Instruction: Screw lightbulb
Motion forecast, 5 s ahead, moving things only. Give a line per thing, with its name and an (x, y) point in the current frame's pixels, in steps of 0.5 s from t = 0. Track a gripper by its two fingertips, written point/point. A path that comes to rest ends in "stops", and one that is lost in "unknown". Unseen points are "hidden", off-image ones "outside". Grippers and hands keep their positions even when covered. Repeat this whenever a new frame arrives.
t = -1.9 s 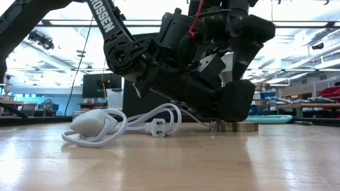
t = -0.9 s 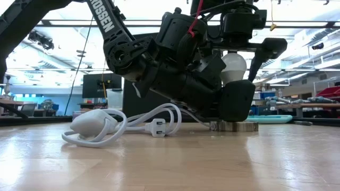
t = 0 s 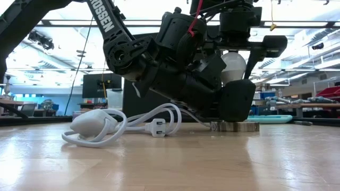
robot's right gripper: (243, 87)/(215, 84) (243, 85)/(218, 85) (236, 83)/(220, 86) (237, 82)/(221, 86) (251, 85)/(213, 84) (249, 88)/(212, 83) (246, 87)/(217, 84) (246, 86)/(218, 84) (241, 85)/(217, 85) (238, 84)/(222, 86) (233, 83)/(227, 87)

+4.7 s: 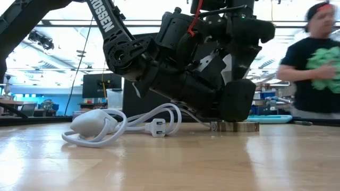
robot's right gripper: (236, 84)/(225, 87) (233, 83)/(222, 86) (243, 77)/(213, 79) (259, 88)/(220, 87) (253, 92)/(215, 88) (246, 91)/(219, 88) (244, 90)/(218, 89) (237, 89)/(219, 89) (230, 88)/(223, 90) (233, 88)/(219, 90) (245, 89)/(214, 87)

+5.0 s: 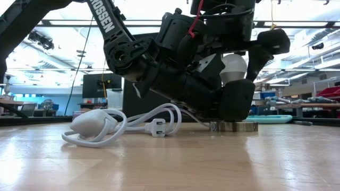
robot's right gripper: (245, 89)/(214, 87) (244, 90)/(211, 86) (241, 90)/(215, 86) (241, 89)/(216, 86) (240, 87)/(219, 87) (236, 85)/(213, 86) (250, 89)/(213, 86) (246, 94)/(210, 89) (241, 94)/(216, 91) (239, 93)/(217, 91) (235, 92)/(221, 93)

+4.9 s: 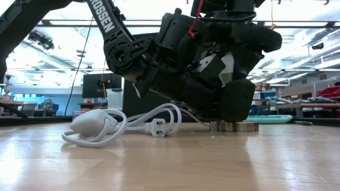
robot's right gripper: (237, 92)/(220, 93) (235, 91)/(220, 93) (248, 96)/(213, 91) (243, 95)/(215, 90) (240, 94)/(216, 91) (228, 92)/(217, 91) (232, 90)/(216, 89) (241, 89)/(216, 87) (241, 81)/(216, 83) (243, 55)/(222, 61) (255, 53)/(241, 55)

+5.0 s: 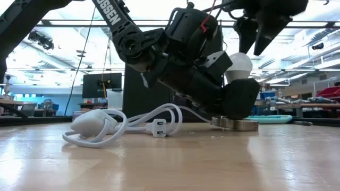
white light bulb: (237, 71) (235, 73) (233, 73) (231, 73) (230, 72) (223, 71) (223, 71) (221, 71) stops
metal lamp base with socket: (236, 111) (237, 113) (235, 113) (234, 113) (233, 112) (226, 112) (226, 112) (224, 112) stops
white power cord with switch and plug: (123, 125) (124, 125) (123, 125) (122, 125) (119, 125) (113, 126) stops
robot's left gripper: (230, 117)/(245, 119) (231, 120)/(246, 122) (231, 118)/(246, 121) (229, 119)/(243, 120) (227, 119)/(242, 121) (221, 120)/(235, 121) (219, 122)/(233, 123) (218, 124)/(232, 126) stops
robot's right gripper: (255, 53)/(241, 55) (259, 75)/(244, 75) (262, 71)/(247, 68) (275, 72)/(260, 65) (266, 65)/(259, 59) (249, 66)/(247, 75) (232, 76)/(230, 85) (225, 73)/(222, 82) (242, 73)/(233, 85) (225, 80)/(225, 85) (223, 82)/(223, 85)

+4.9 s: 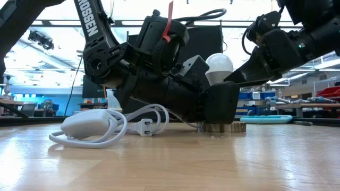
white light bulb: (219, 71) (219, 71) (219, 71) (219, 71) (217, 72) (214, 72) (213, 72) (213, 72) (215, 71) (225, 69) (234, 67)
metal lamp base with socket: (223, 112) (223, 112) (223, 112) (223, 112) (221, 113) (218, 113) (216, 113) (215, 113) (217, 112) (228, 113) (237, 113)
robot's left gripper: (216, 123)/(230, 124) (216, 123)/(230, 124) (216, 123)/(230, 124) (216, 123)/(230, 124) (216, 123)/(230, 124) (211, 122)/(225, 123) (208, 124)/(222, 125) (207, 124)/(221, 126) (213, 122)/(227, 124) (230, 126)/(243, 129) (241, 127)/(253, 130)
robot's right gripper: (224, 81)/(224, 84) (227, 83)/(225, 89) (218, 91)/(217, 95) (211, 85)/(211, 90) (210, 85)/(210, 89) (202, 87)/(204, 90) (201, 89)/(207, 92) (202, 91)/(209, 94) (219, 89)/(217, 95) (232, 86)/(217, 96) (242, 77)/(220, 88)

